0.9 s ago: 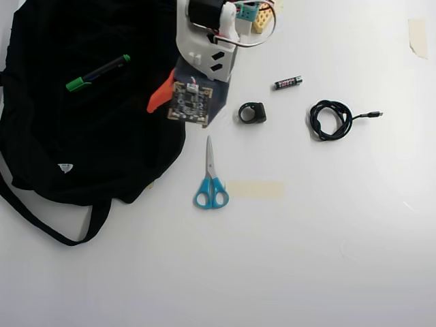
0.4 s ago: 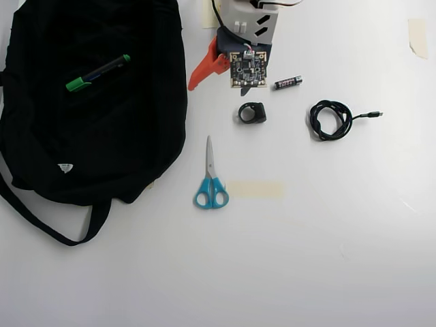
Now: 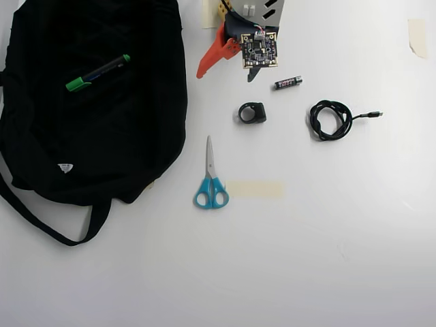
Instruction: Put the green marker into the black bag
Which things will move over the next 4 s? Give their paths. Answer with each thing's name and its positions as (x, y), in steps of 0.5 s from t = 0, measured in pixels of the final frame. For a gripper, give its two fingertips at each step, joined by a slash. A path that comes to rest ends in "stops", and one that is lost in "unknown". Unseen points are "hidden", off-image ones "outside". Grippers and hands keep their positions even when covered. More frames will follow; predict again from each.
gripper: (246, 91)/(221, 105) (248, 88)/(226, 101) (248, 82)/(227, 94) (248, 82)/(228, 93) (247, 80)/(228, 92) (252, 79)/(251, 80) stops

